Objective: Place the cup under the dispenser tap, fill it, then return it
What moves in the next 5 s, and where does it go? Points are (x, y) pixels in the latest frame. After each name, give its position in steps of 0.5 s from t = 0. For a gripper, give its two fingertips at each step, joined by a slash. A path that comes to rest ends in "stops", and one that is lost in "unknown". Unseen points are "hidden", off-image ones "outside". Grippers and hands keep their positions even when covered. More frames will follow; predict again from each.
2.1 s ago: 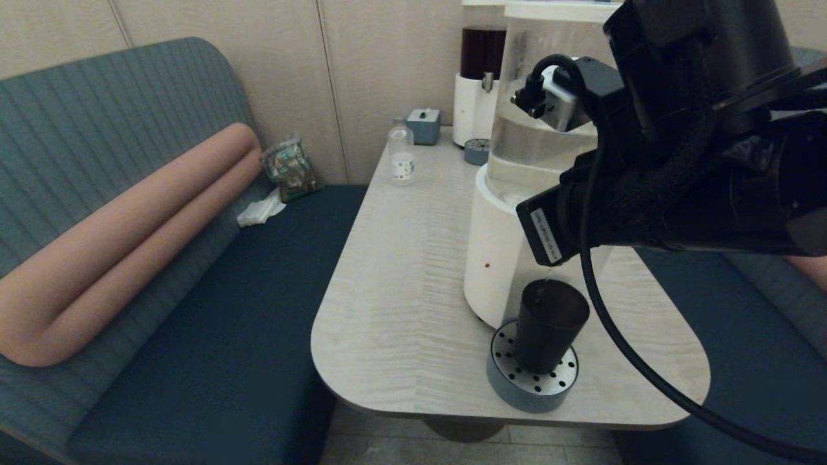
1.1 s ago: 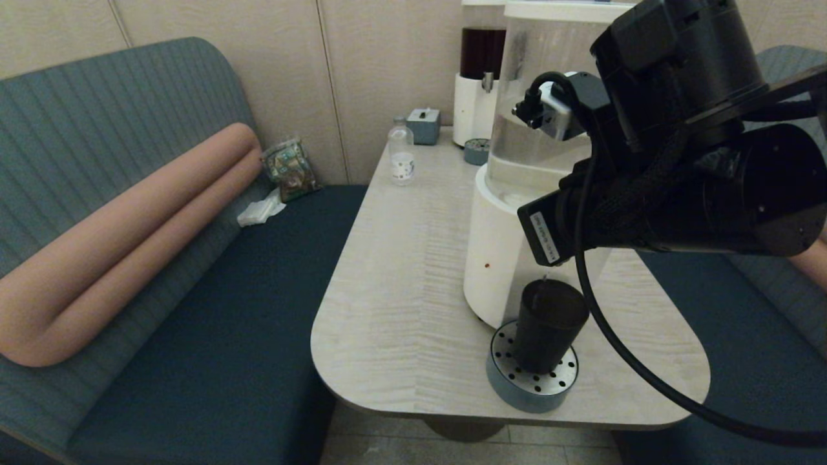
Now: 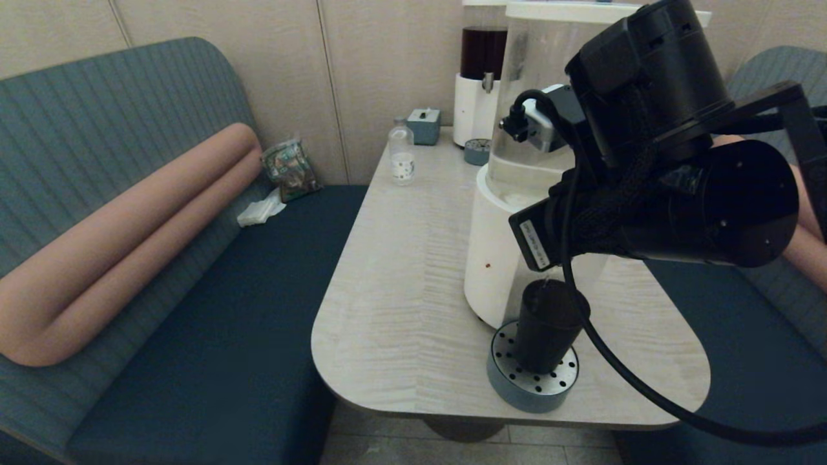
robot's right gripper: (532, 216)/(533, 215) (537, 212)/(539, 211) (543, 210)/(545, 209) (549, 207)/(550, 206) (552, 206)/(554, 205) (524, 191)/(526, 191) (524, 178)/(526, 177) (547, 150)/(549, 149) (609, 108)/(611, 107) (782, 65)/(784, 65) outside

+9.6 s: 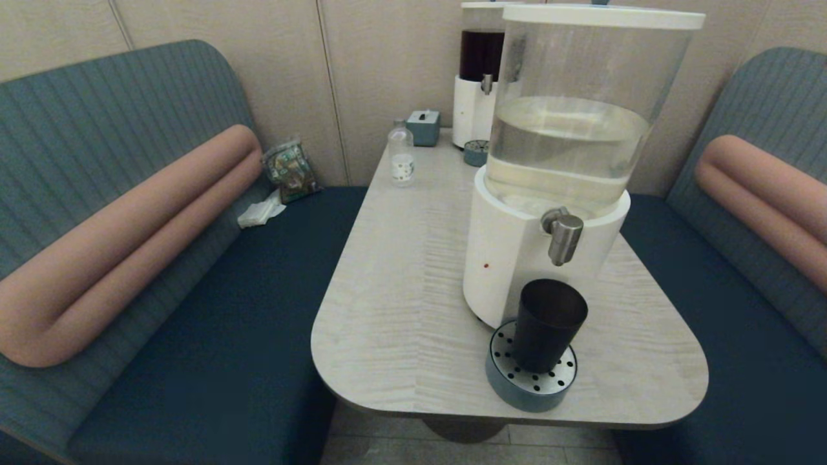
robot's left gripper: outside outside (149, 285)/(150, 287) (294, 279)/(294, 280) (357, 286)/(358, 288) (390, 287)/(399, 328) (450, 298)/(470, 356) (493, 283)/(529, 337) (501, 289)/(539, 344) (515, 296)/(553, 355) (530, 294)/(570, 354)

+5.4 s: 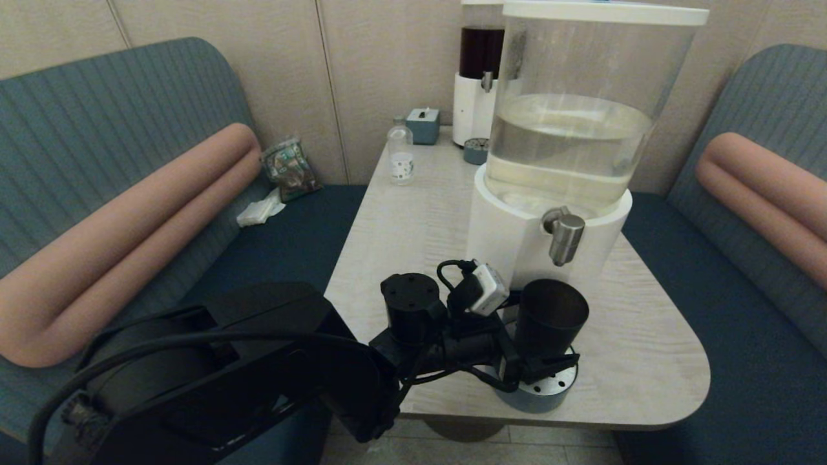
dark plastic cup: (550, 325) (550, 325) (550, 325) (546, 322) (542, 326) (530, 319) (492, 308) (428, 285) (370, 257) (364, 251) (366, 259)
robot's left gripper: (536, 294)/(576, 353) (545, 291)/(586, 350) (547, 291)/(588, 350) (554, 297)/(580, 331) (551, 303)/(576, 337) (543, 298)/(569, 333) (507, 291)/(530, 322) (438, 265)/(459, 289) (375, 235)/(394, 253) (374, 237)/(392, 250) (375, 244)/(393, 258)

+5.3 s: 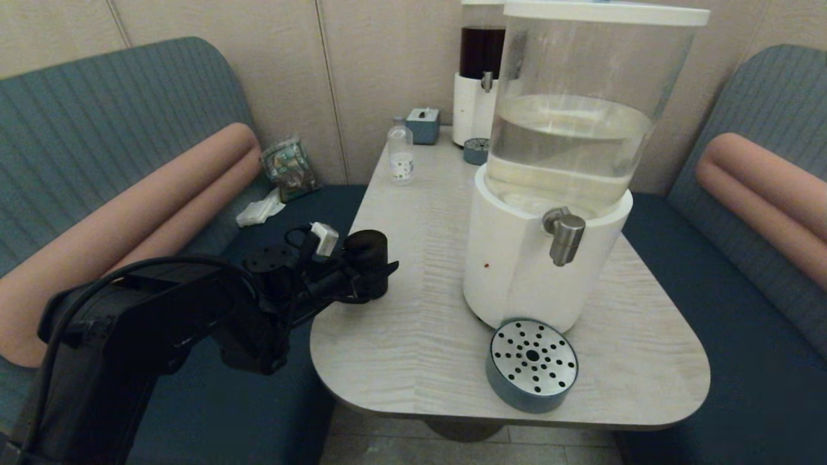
robot's left gripper: (373, 243)/(396, 261) (369, 241)/(397, 263) (359, 254)/(390, 278) (350, 264)/(383, 289) (333, 266)/(365, 291) (320, 279)/(348, 307) (285, 275)/(290, 279) (115, 237)/(116, 237) outside outside outside

